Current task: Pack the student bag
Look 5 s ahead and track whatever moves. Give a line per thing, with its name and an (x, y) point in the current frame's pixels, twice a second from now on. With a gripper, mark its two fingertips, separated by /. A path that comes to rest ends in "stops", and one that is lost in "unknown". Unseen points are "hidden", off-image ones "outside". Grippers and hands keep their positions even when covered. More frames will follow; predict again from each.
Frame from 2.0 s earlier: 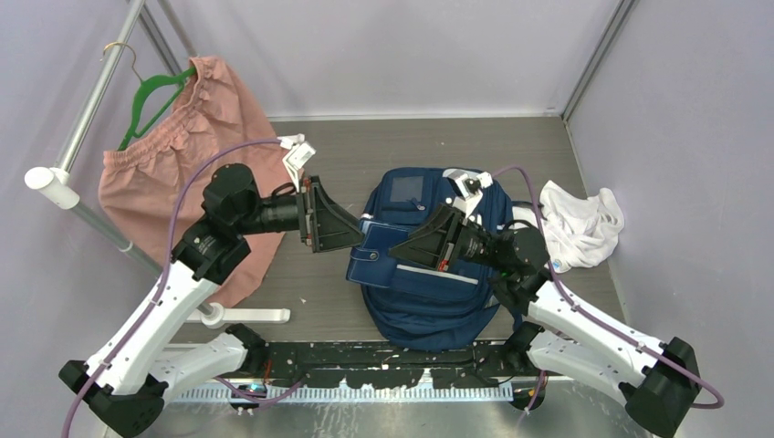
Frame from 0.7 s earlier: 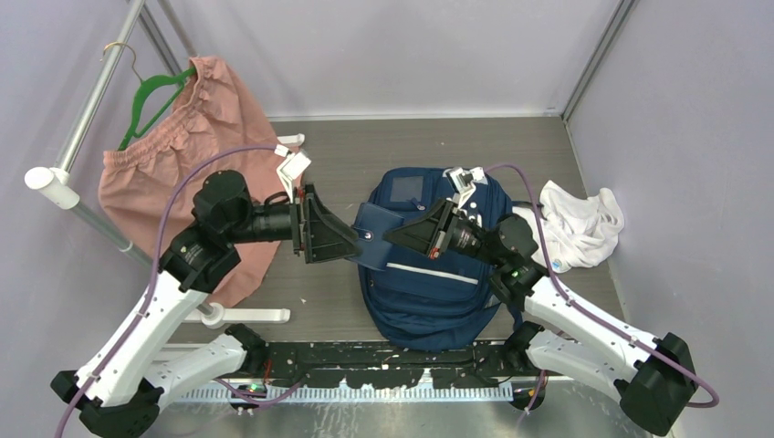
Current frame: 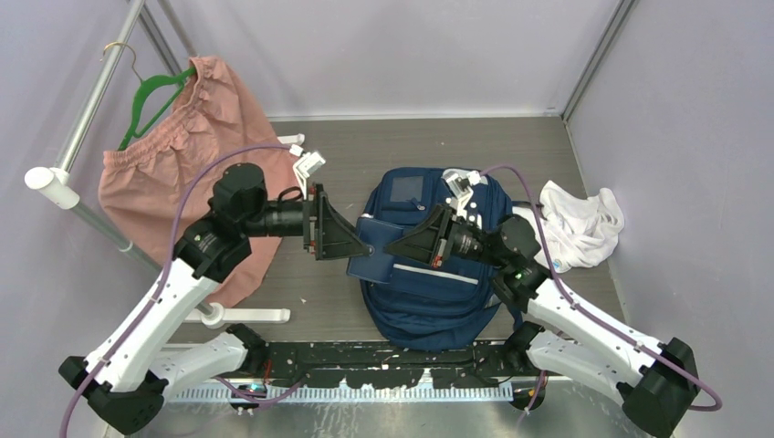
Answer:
navy blue backpack: (435, 256) (435, 256) (435, 256) (435, 256) (434, 256) (433, 254) (433, 253) (429, 251) (418, 244) (411, 240) (411, 240)
small blue wallet: (375, 250) (370, 249) (326, 242) (306, 264) (307, 254) (302, 250) (302, 252) (312, 255) (327, 240) (344, 233) (359, 233)
robot's left gripper: (362, 236)/(370, 248) (367, 241)/(368, 242) (326, 235)/(329, 236) (304, 258)/(308, 258) (302, 254)/(306, 254) (308, 225)/(312, 225) (299, 246)/(304, 246) (315, 258)/(319, 258) (328, 243)/(332, 242) (339, 226)/(342, 224) (354, 220)/(356, 218)
robot's right gripper: (385, 246)/(385, 244) (381, 244)/(380, 241) (407, 240)/(434, 235) (402, 283)/(420, 272) (382, 241)/(398, 238) (374, 250)/(394, 239) (397, 284)/(407, 272) (404, 266)/(404, 265) (373, 232)/(374, 232) (367, 215)/(368, 215) (371, 216)/(372, 216)

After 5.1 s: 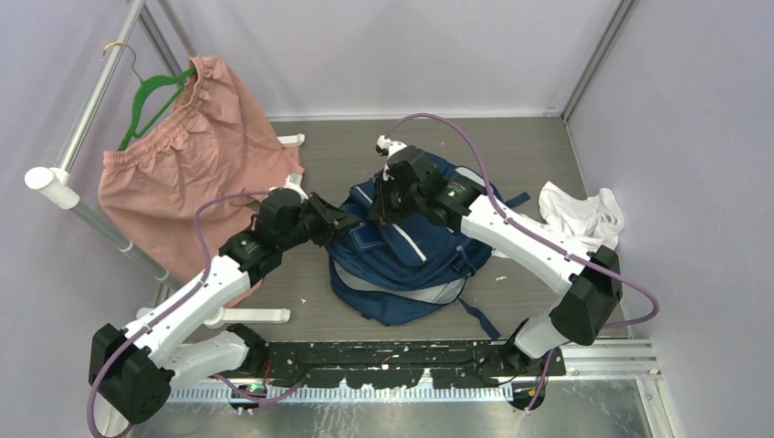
navy blue backpack: (411, 240) (411, 240) (411, 240) (411, 240) (412, 236) (412, 236) (416, 238) (438, 248) stops
robot's left gripper: (358, 224)/(360, 221) (379, 227)/(381, 224) (376, 235)/(390, 222) (349, 245)/(362, 233) (308, 231)/(316, 224) (320, 231)/(336, 220) (332, 246)/(340, 240) (372, 293)/(382, 291) (345, 255)/(361, 267) (364, 244)/(377, 264) (352, 231)/(366, 248)
robot's right gripper: (370, 217)/(371, 216) (368, 219)/(369, 219) (371, 214)/(372, 214) (371, 219)/(372, 218) (363, 246)/(371, 243) (388, 266)/(402, 260) (432, 242)/(437, 242) (409, 242)/(412, 241) (403, 255)/(403, 255) (425, 254)/(425, 254) (394, 271)/(394, 271)

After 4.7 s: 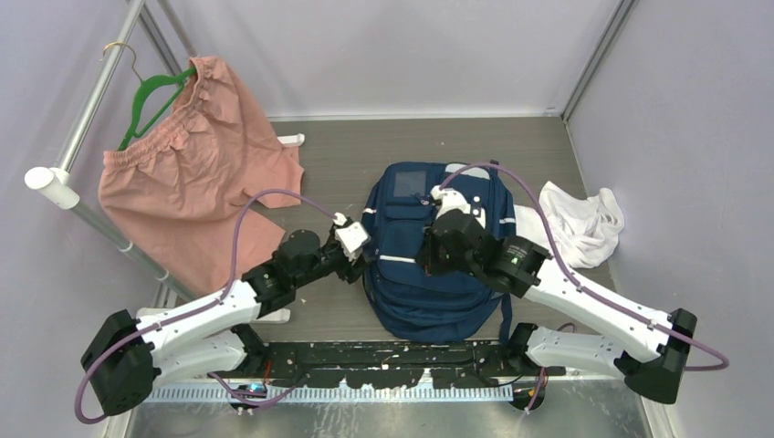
navy blue backpack: (438, 248) (443, 244) (457, 232) stops
robot's left gripper: (362, 238)/(375, 258) (359, 234)/(372, 250) (377, 250)/(384, 267) (401, 247)/(407, 260) (409, 246)/(415, 255) (408, 245)/(408, 245) (397, 240)/(406, 254) (402, 242)/(410, 256) (399, 239)/(407, 253) (398, 239)/(407, 252) (401, 235)/(410, 247)
robot's right gripper: (417, 259)/(417, 259) (412, 271)/(412, 271) (445, 256)/(445, 256) (452, 256)/(452, 256) (447, 257)/(450, 258) (441, 257)/(451, 259) stops

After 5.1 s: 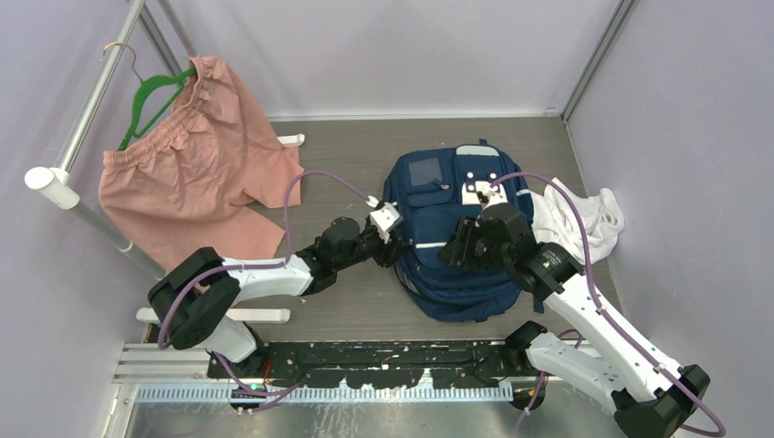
robot's left gripper: (402, 234)/(411, 246) (389, 215)/(401, 223) (393, 232)/(401, 246) (400, 248)/(403, 261) (403, 229)/(407, 245) (410, 234)/(412, 245) (414, 244)/(414, 245) (410, 250)/(411, 251) (424, 278)/(424, 278) (429, 304)/(430, 305) (447, 306)/(450, 314)
robot's right gripper: (440, 254)/(454, 257) (443, 256)/(457, 258) (448, 261)/(463, 263) (443, 263)/(459, 265) (444, 263)/(461, 265) (444, 263)/(461, 265) (444, 263)/(461, 265) (454, 253)/(471, 256) (458, 249)/(475, 253) (435, 240)/(449, 245) (452, 243)/(468, 248)

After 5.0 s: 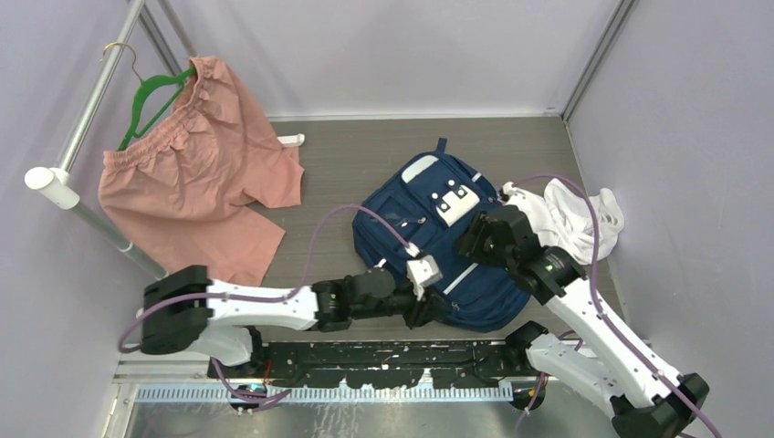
navy blue backpack: (444, 241) (444, 241) (444, 241) (444, 241) (444, 241) (444, 241) (446, 236) (451, 229) stops
robot's left gripper: (444, 302)/(448, 310) (408, 276)/(420, 278) (419, 292)/(436, 289) (428, 282)/(442, 278) (427, 285)/(442, 279) (431, 275)/(434, 273) (428, 259)/(429, 258) (433, 245)/(434, 244) stops
robot's right gripper: (457, 242)/(473, 248) (491, 248)/(509, 255) (492, 247)/(510, 254) (489, 248)/(506, 255) (486, 248)/(504, 255) (473, 257)/(495, 265) (455, 273)/(470, 281) (426, 275)/(447, 282) (436, 281)/(454, 289) (436, 281)/(448, 287) (447, 285)/(447, 285)

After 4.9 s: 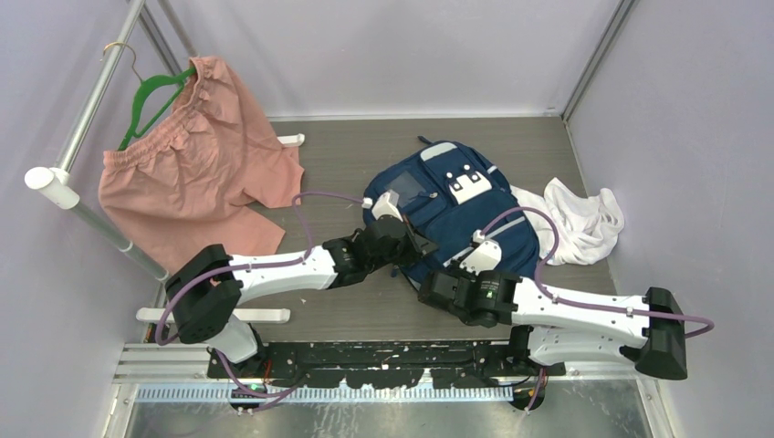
navy blue backpack: (452, 227) (444, 226) (425, 225) (397, 225) (394, 226) (392, 226) (391, 226) (376, 233) (366, 236) stops
robot's left gripper: (436, 247)/(437, 247) (423, 241)/(423, 241) (385, 232)/(386, 232) (351, 230)/(352, 229) (336, 234)/(349, 228) (363, 273)/(377, 267) (376, 265)/(377, 264) (328, 257)/(329, 257) (323, 255)/(336, 256) (387, 260)/(404, 279) (396, 245)/(412, 261)
robot's right gripper: (446, 285)/(446, 285) (441, 281)/(441, 281) (422, 282)/(422, 282) (424, 274)/(425, 274) (430, 274)/(431, 274) (431, 273)/(432, 273) (433, 272)/(433, 272) (435, 257)/(436, 257) (437, 250)/(437, 250) (433, 258)/(433, 258) (432, 260)/(432, 260)

